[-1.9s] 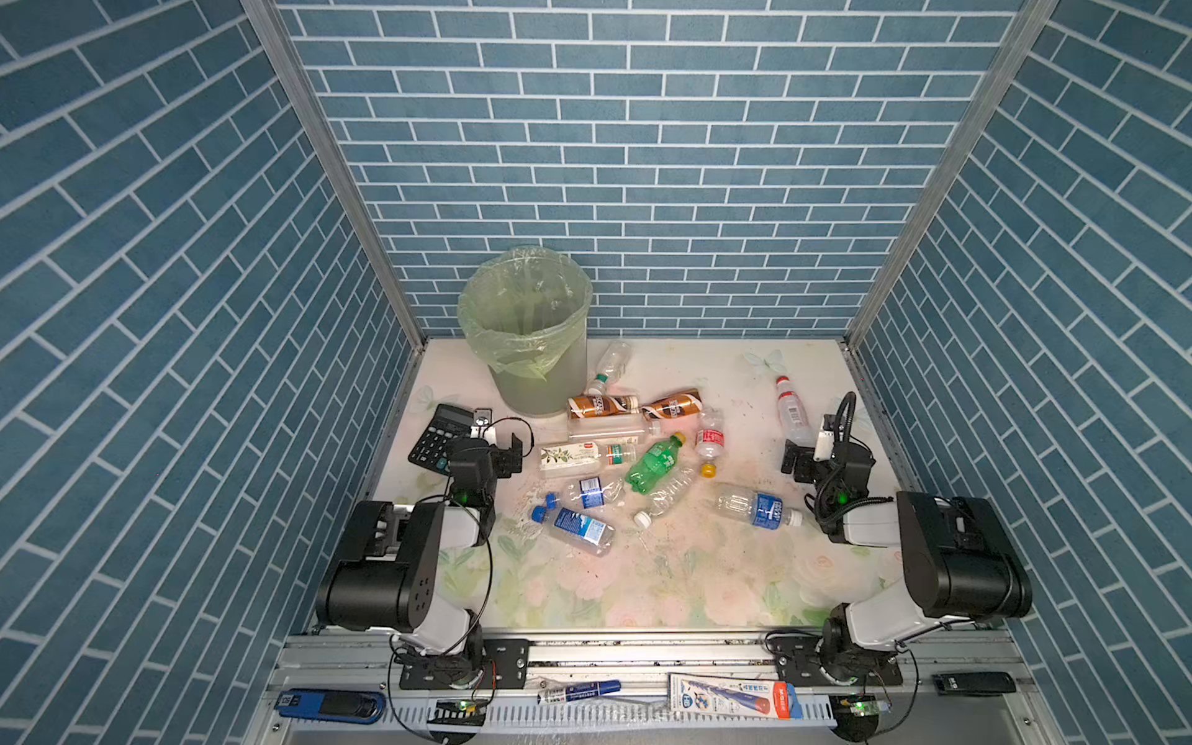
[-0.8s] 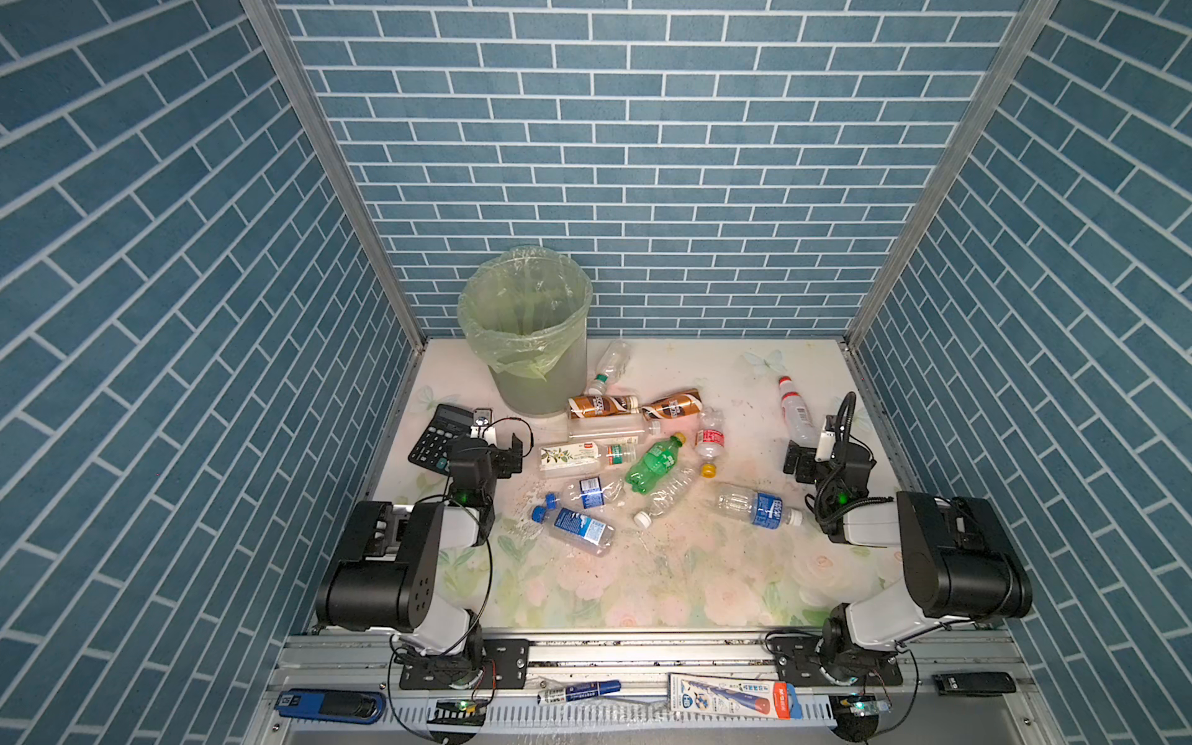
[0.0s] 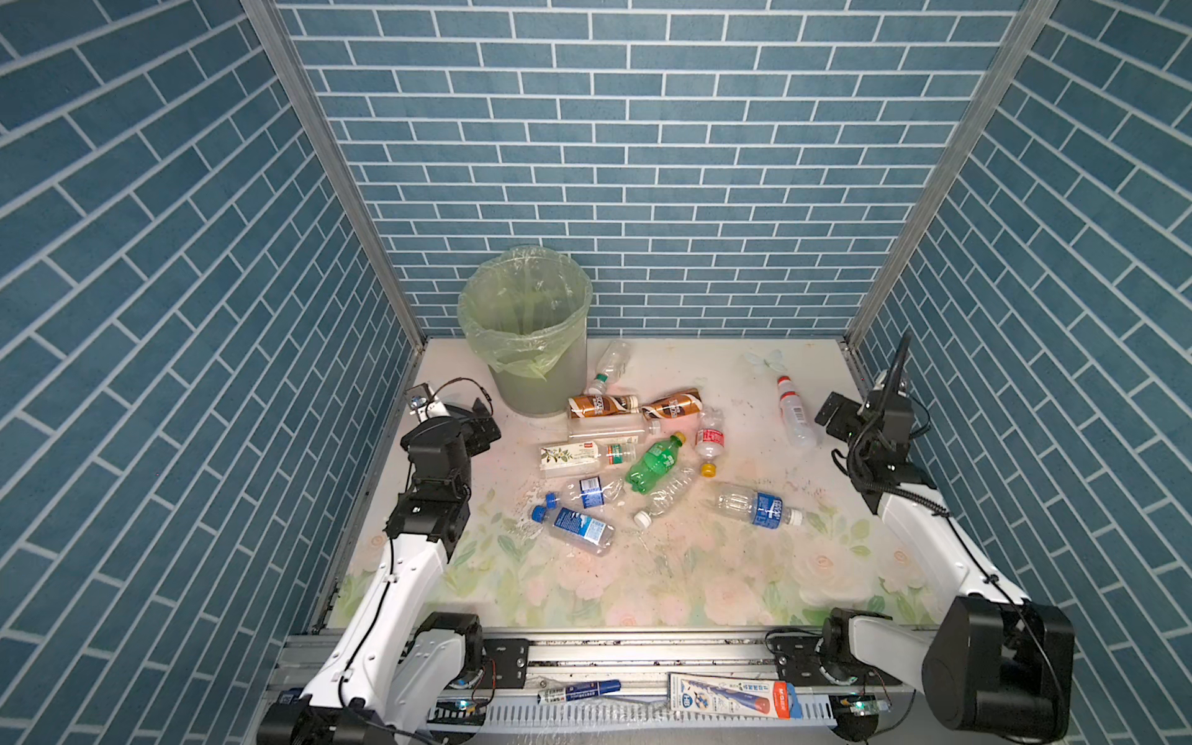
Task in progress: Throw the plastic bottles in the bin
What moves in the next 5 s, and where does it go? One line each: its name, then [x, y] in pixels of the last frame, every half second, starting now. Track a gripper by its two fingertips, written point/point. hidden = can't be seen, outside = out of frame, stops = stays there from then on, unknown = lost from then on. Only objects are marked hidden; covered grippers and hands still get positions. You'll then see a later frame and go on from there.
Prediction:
white bottle with red cap: [793, 413] [797, 413] [795, 412] [789, 410] [741, 394] [692, 374] [682, 356] [675, 356] [666, 357] [616, 301] [519, 203]
robot's left gripper: [430, 423]/[480, 403] [607, 369]/[656, 383] [650, 365]/[695, 386] [652, 375]/[698, 386] [627, 341]/[672, 331] [652, 341]/[690, 321] [658, 327]/[685, 310] [663, 313]/[676, 307] [660, 313]/[672, 310] [612, 261]/[626, 259] [493, 128]/[515, 127]
robot's right gripper: [832, 399]/[880, 420] [793, 419]/[833, 434] [789, 423]/[815, 431] [785, 424]/[800, 429] [729, 402]/[744, 402] [690, 389]/[703, 387] [682, 378]/[694, 376] [677, 378]/[689, 375] [668, 380]/[688, 374] [670, 373]/[704, 360] [669, 373]/[704, 360]

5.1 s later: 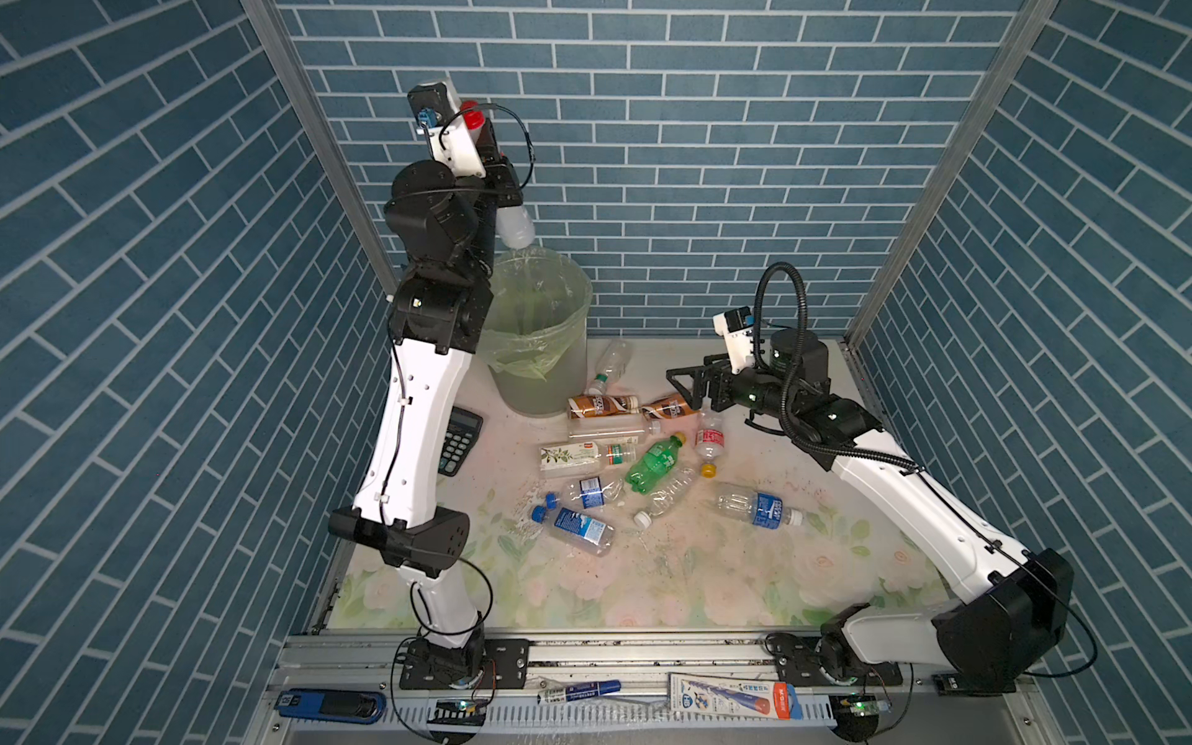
clear bottle with blue label and white cap: [754, 505] [754, 505] [754, 505] [754, 505] [754, 505] [754, 505] [752, 505] [749, 503] [741, 499] [738, 484] [709, 430]
robot's left gripper: [471, 127]/[492, 125] [497, 235]/[547, 230] [593, 246]/[650, 256] [639, 358]/[688, 372] [637, 398]/[685, 404] [639, 400]/[687, 405] [639, 400]/[687, 405] [634, 402]/[681, 408] [629, 398]/[677, 403] [628, 393]/[672, 387] [649, 375]/[682, 360]
robot's right gripper: [668, 373]/[703, 361] [666, 375]/[701, 363] [704, 401]/[748, 397] [739, 483]/[786, 487] [741, 508]/[786, 512] [741, 512]/[786, 513] [735, 509]/[779, 500] [731, 518]/[773, 506] [731, 516]/[757, 508] [727, 500]/[753, 493] [702, 440]/[727, 434]

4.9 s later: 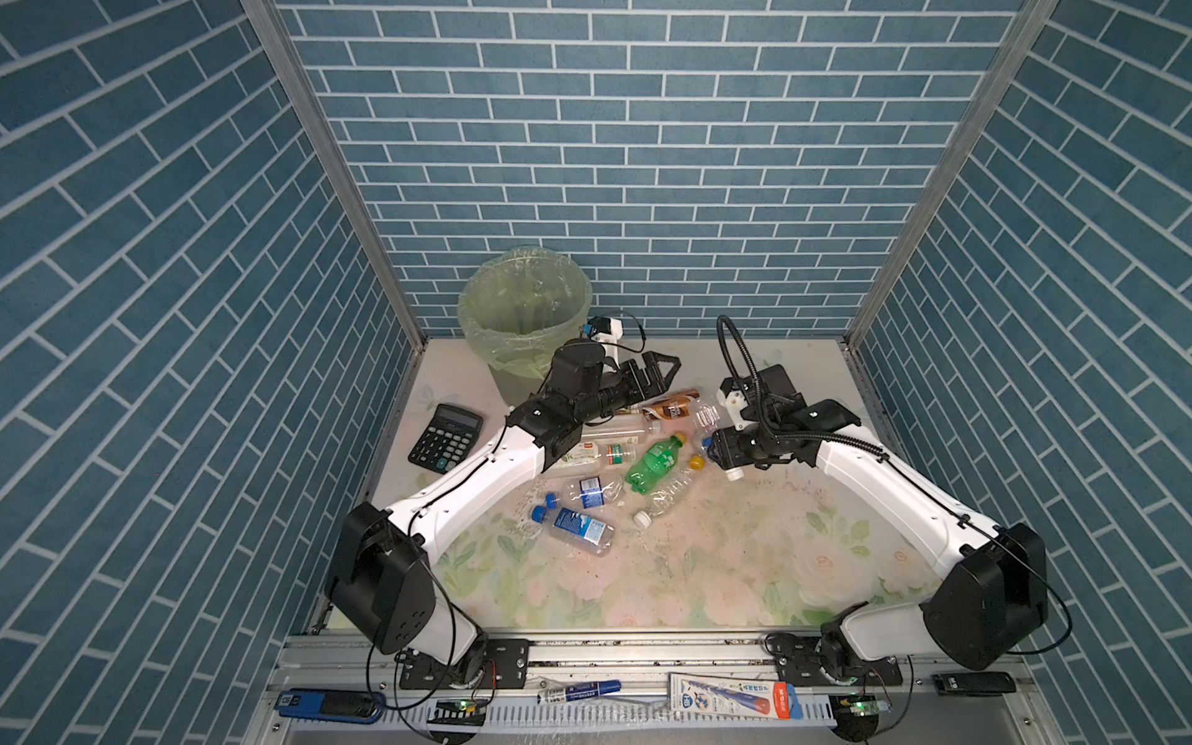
clear bottle with blue label and white cap: [715, 440] [685, 391] [674, 378] [670, 378] [663, 381] [640, 354] [600, 285] [523, 179] hidden hidden hidden
robot's left gripper: [643, 376]/[678, 362] [658, 376]/[685, 361] [657, 364]/[678, 349] [660, 360]/[682, 345] [660, 361]/[677, 352] [636, 349]/[657, 342] [583, 274]/[614, 272] [493, 141]/[541, 143] [501, 255]/[551, 251] [559, 247]/[619, 257] [614, 322]/[663, 344]
robot's right gripper: [710, 455]/[736, 449] [676, 405]/[698, 401] [665, 394]/[686, 392] [662, 393]/[681, 392] [658, 396]/[677, 394] [657, 400]/[684, 394] [656, 355]/[688, 344] [637, 333]/[669, 320] [634, 346]/[666, 334] [662, 362]/[700, 358] [699, 405]/[739, 415]

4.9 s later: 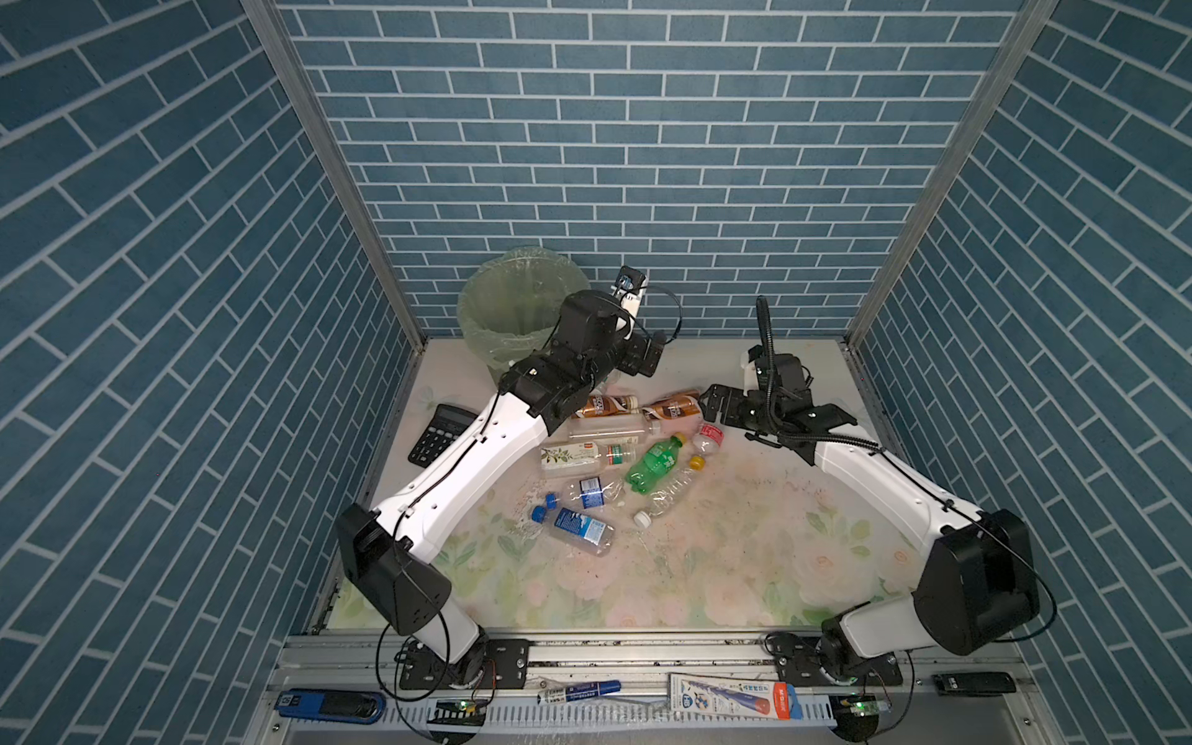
clear bottle with red label and yellow cap: [710, 434] [710, 434] [714, 434] [717, 434] [707, 424] [695, 413] [683, 402] [674, 399] [666, 397] [639, 363] [583, 286]
robot's left gripper: [611, 310]/[662, 333] [625, 376]/[669, 393] [635, 394]/[678, 405] [642, 397]/[685, 402] [648, 389]/[687, 380] [662, 376]/[696, 363] [667, 373]/[694, 362] [670, 374]/[692, 365] [658, 370]/[679, 362] [625, 339]/[649, 332] [573, 234]/[607, 233]
robot's right gripper: [701, 399]/[741, 408] [696, 429]/[733, 441] [696, 441]/[726, 451] [702, 444]/[724, 451] [697, 416]/[719, 421] [676, 413]/[696, 412] [669, 411]/[688, 409] [666, 413]/[685, 411] [660, 410]/[685, 407] [657, 405]/[690, 400] [639, 345]/[673, 335]

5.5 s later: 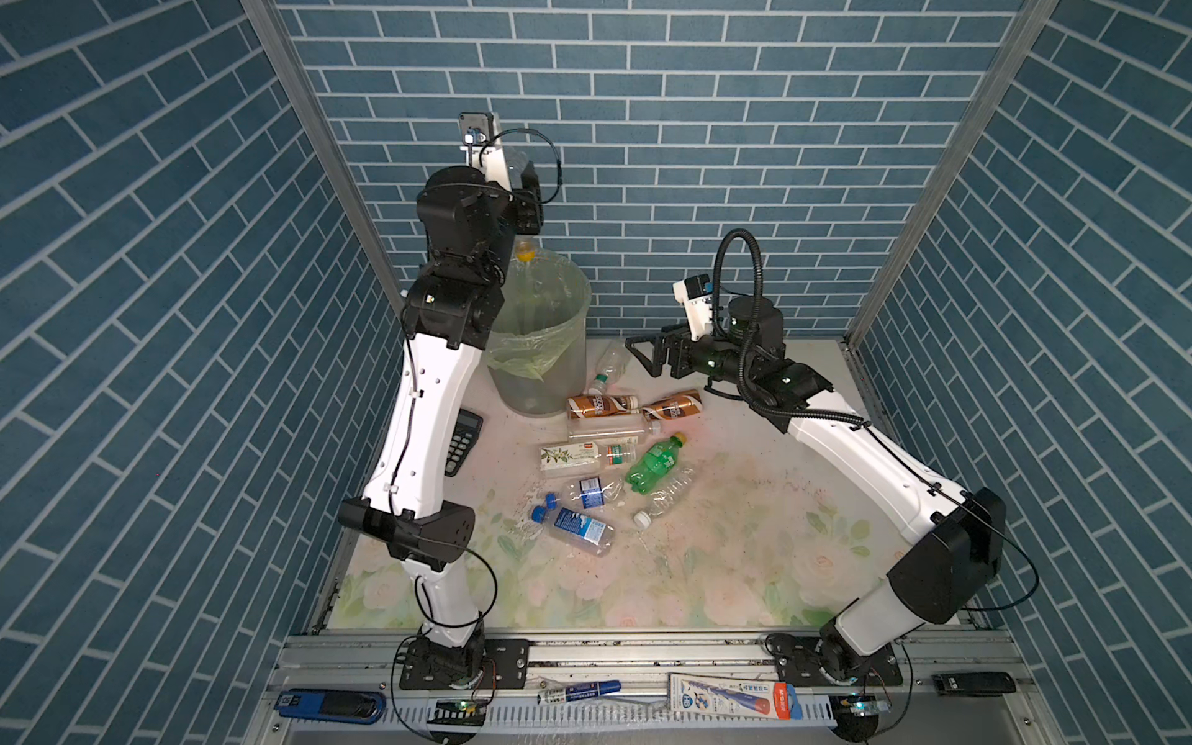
brown coffee bottle: [672, 404] [672, 404] [672, 404] [672, 404] [672, 404] [672, 406] [672, 406] [676, 407] [680, 408] [738, 420] [761, 426]
robot's left gripper: [488, 165]/[530, 166] [495, 258]/[544, 256] [546, 251]/[602, 256] [600, 343]/[649, 350] [603, 397]/[648, 397] [611, 398]/[654, 396] [611, 399]/[654, 397] [611, 401]/[654, 399] stops
robot's right gripper: [627, 342]/[660, 332] [625, 356]/[658, 345] [642, 371]/[678, 365] [691, 390]/[730, 397] [686, 407]/[720, 428] [677, 386]/[702, 416] [677, 387]/[695, 415] [681, 391]/[693, 413] [696, 391]/[706, 411] [762, 405]/[768, 426] [803, 420]/[807, 441]

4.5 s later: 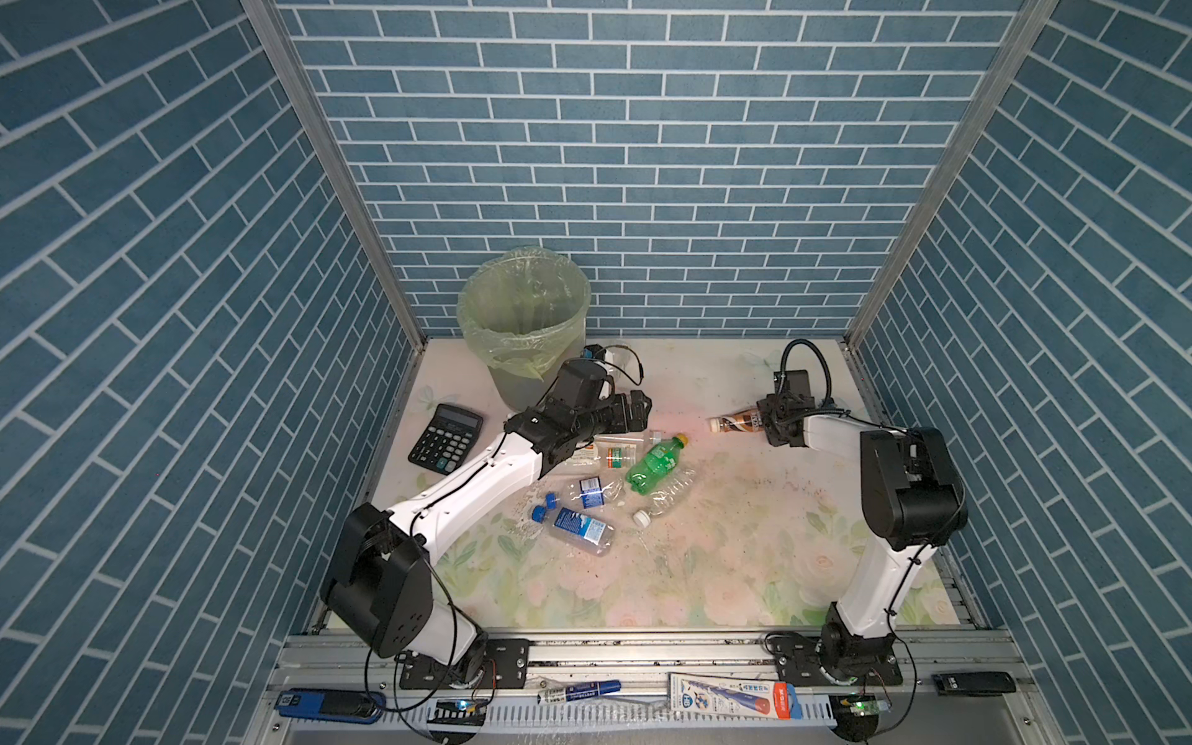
brown coffee bottle: [741, 421] [762, 427] [767, 421] [747, 398] [715, 370] [702, 362] [700, 361] [699, 360] [698, 358] [692, 356] [676, 346]
robot's left gripper: [607, 405]/[651, 403] [607, 408]/[650, 406] [610, 412]/[654, 409] [615, 410]/[658, 409] [643, 385]/[684, 393] [660, 382]/[695, 396] [675, 387]/[694, 395] [680, 394]/[695, 399] [681, 393]/[694, 397] [674, 393]/[688, 397] [653, 384]/[667, 388]
robot's right gripper: [767, 406]/[773, 427] [804, 420]/[808, 441] [802, 418]/[806, 438] [781, 396]/[789, 414] [727, 343]/[739, 356] [704, 339]/[718, 350] [700, 340]/[713, 351] [699, 338]/[712, 349] [699, 336]/[712, 348] [698, 331]/[716, 347] [702, 319]/[727, 339]

